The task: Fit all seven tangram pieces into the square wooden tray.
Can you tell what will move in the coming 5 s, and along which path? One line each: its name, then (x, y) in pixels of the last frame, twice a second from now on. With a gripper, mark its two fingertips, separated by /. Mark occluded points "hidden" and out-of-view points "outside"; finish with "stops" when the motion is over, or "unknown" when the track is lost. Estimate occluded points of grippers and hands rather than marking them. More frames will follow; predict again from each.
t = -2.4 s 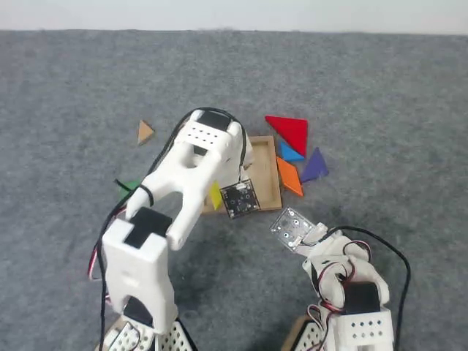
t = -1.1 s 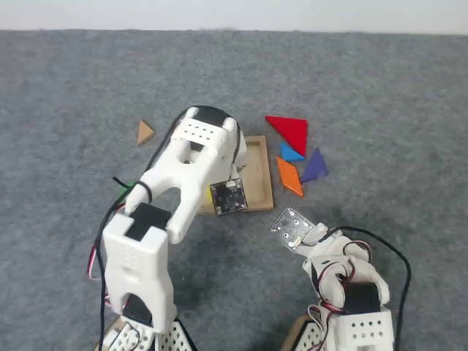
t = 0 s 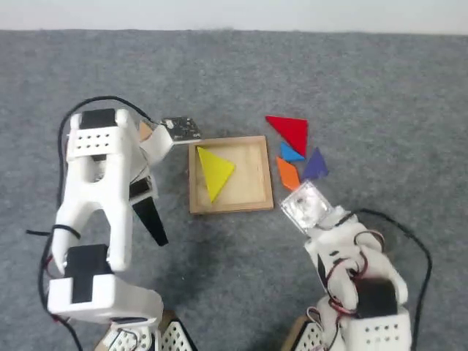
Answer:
large yellow triangle: (215, 173) (215, 173) (215, 173) (215, 173) (215, 173) (213, 174) (207, 178) stops
left gripper: (124, 212)/(164, 245) (112, 189)/(173, 195) (107, 184)/(173, 183) (108, 180)/(168, 175) (108, 179)/(167, 173) (108, 179)/(167, 173) (109, 181)/(168, 176) (109, 181)/(168, 176) (109, 182)/(168, 177) (111, 183)/(171, 179) (115, 182)/(174, 179)
right gripper: (317, 253)/(323, 247) (279, 219)/(285, 213) (253, 199)/(259, 193) (242, 174)/(247, 169) (239, 170)/(245, 165) (234, 173)/(240, 168) (223, 173)/(229, 169) (253, 155)/(259, 151) (280, 146)/(287, 143) (281, 127)/(291, 124) (279, 131)/(297, 123)

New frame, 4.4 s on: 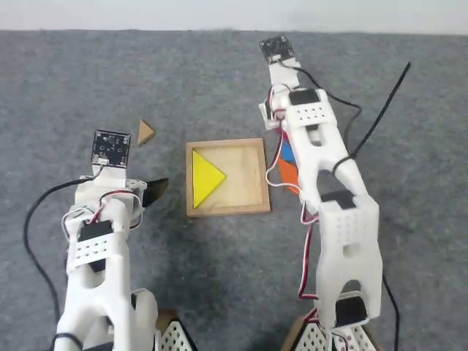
large red triangle: (292, 132) (292, 132) (294, 133) (295, 134) (301, 141) (305, 144) (306, 145) (305, 139) (305, 134) (305, 128) (307, 130)
small blue triangle: (290, 153) (290, 153) hidden (290, 153) (290, 158) (294, 161) stops
purple triangle: hidden (315, 167) (315, 167) (315, 167) (315, 172) (319, 172) (316, 173) (316, 173) (316, 173) (316, 173) (320, 175)
left gripper: (110, 183)/(170, 179) (115, 182)/(174, 179) (115, 182)/(174, 179) (115, 182)/(174, 179) (115, 182)/(174, 179) (116, 185)/(175, 182) (116, 185)/(175, 184) (116, 185)/(175, 184) (116, 185)/(175, 184) (116, 185)/(175, 184) (118, 188)/(176, 189)
right gripper: (282, 127)/(290, 124) (279, 129)/(295, 124) (279, 138)/(304, 121) (282, 132)/(309, 126) (287, 145)/(313, 128) (298, 149)/(322, 132) (309, 148)/(329, 132) (311, 142)/(331, 131) (314, 136)/(333, 130) (317, 130)/(335, 129) (304, 127)/(329, 125)

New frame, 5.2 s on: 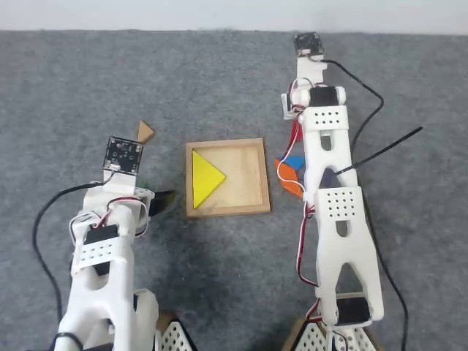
large red triangle: (308, 130) (309, 132) (309, 136) (307, 142) (305, 147) (304, 151) (304, 151) (304, 152) (304, 154) (305, 157) (306, 162)
small blue triangle: (295, 162) (295, 162) (299, 164) (305, 170) (312, 176) (316, 180) (316, 180) (316, 180) (316, 181) (316, 182) (317, 185)
right gripper: (299, 126)/(326, 123) (300, 132)/(325, 124) (300, 132)/(326, 123) (297, 131)/(326, 124) (295, 129)/(327, 125) (293, 132)/(326, 130) (292, 139)/(325, 140) (290, 147)/(324, 149) (291, 149)/(324, 151) (293, 150)/(323, 150) (291, 155)/(321, 152)

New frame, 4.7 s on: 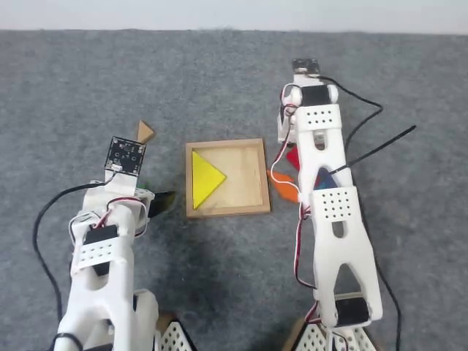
large red triangle: (305, 159) (306, 164) (308, 169) (308, 170) (308, 169) (309, 169) (309, 169) (310, 166) (313, 161) (310, 154) (303, 148)
small blue triangle: (316, 182) (317, 186) (319, 191) (319, 193) hidden hidden hidden hidden hidden hidden hidden
purple triangle: (328, 178) (329, 179) (330, 180) (330, 180) (332, 181) (332, 181) (332, 181) (333, 182) (334, 182) stops
right gripper: (293, 150)/(323, 150) (290, 158)/(320, 154) (287, 167)/(317, 157) (281, 166)/(314, 157) (285, 171)/(316, 158) (286, 172)/(316, 159) (285, 173)/(315, 159) (288, 172)/(317, 159) (293, 170)/(320, 157) (292, 160)/(319, 154) (283, 148)/(313, 151)

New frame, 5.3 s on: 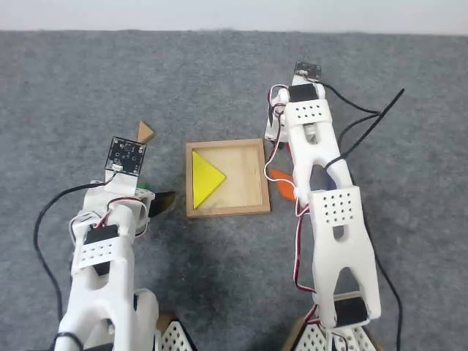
large red triangle: (302, 148) (304, 147) (309, 124) (275, 118) (251, 133) (236, 150) (232, 152) stops
right gripper: (281, 147)/(311, 151) (283, 145)/(315, 151) (290, 125)/(321, 129) (261, 128)/(286, 115) (242, 148)/(257, 126) (233, 166)/(239, 141) (231, 168)/(234, 142) (230, 169)/(232, 142) (234, 165)/(237, 139) (244, 155)/(252, 134) (247, 158)/(256, 145)

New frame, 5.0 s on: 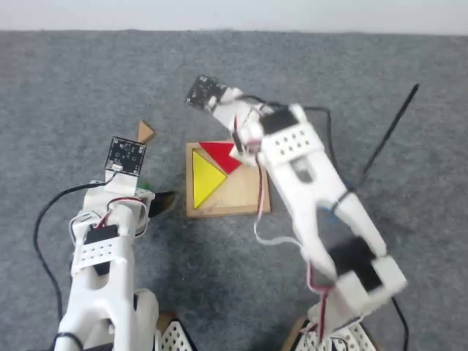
left gripper: (119, 189)/(176, 192) (119, 189)/(176, 192) (119, 189)/(176, 192) (119, 189)/(176, 192) (119, 189)/(176, 192) (119, 189)/(176, 192) (117, 189)/(174, 190) (113, 187)/(170, 187) (110, 185)/(168, 185) (109, 176)/(167, 178) (107, 146)/(145, 146)
right gripper: (247, 158)/(256, 145) (234, 151)/(241, 146) (229, 153)/(236, 148) (232, 153)/(239, 148) (234, 160)/(241, 155) (230, 158)/(237, 154) (248, 159)/(255, 155) (278, 167)/(286, 164) (303, 174)/(311, 172) stops

